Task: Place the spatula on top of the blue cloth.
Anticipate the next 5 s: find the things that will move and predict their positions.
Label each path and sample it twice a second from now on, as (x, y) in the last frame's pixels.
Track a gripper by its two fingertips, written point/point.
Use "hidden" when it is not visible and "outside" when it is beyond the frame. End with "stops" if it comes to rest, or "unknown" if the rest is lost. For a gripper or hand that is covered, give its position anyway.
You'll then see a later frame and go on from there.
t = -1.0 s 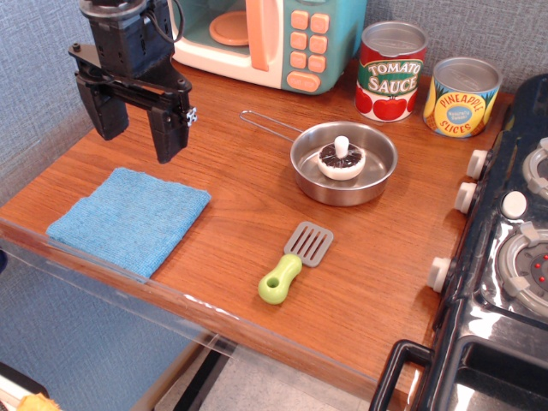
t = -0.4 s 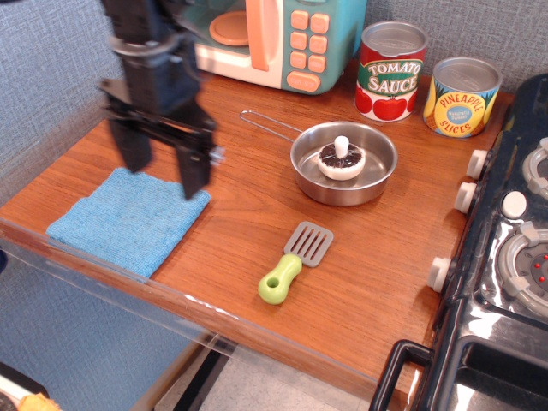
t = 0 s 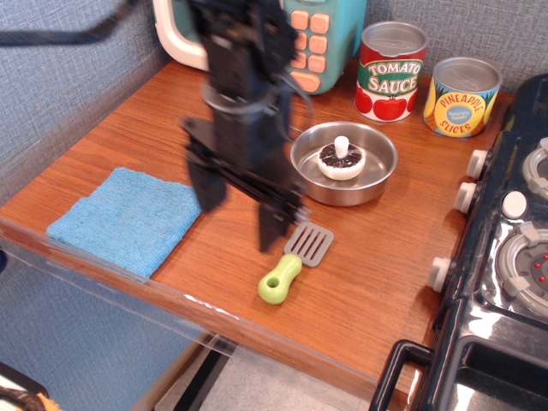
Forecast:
spatula with green handle and gray blade: (295, 261) (295, 261) (295, 261) (278, 239) (250, 202) (159, 176) (114, 184) (116, 217) stops
black robot gripper: (211, 210)/(267, 248) (243, 257)/(300, 296) (244, 281)/(301, 316) (237, 268)/(275, 291) (210, 231)/(238, 248) (119, 204)/(143, 221) (74, 212)/(94, 228) (69, 217)/(109, 247) (82, 198)/(128, 225) (99, 197)/(148, 227) (103, 197)/(152, 228)

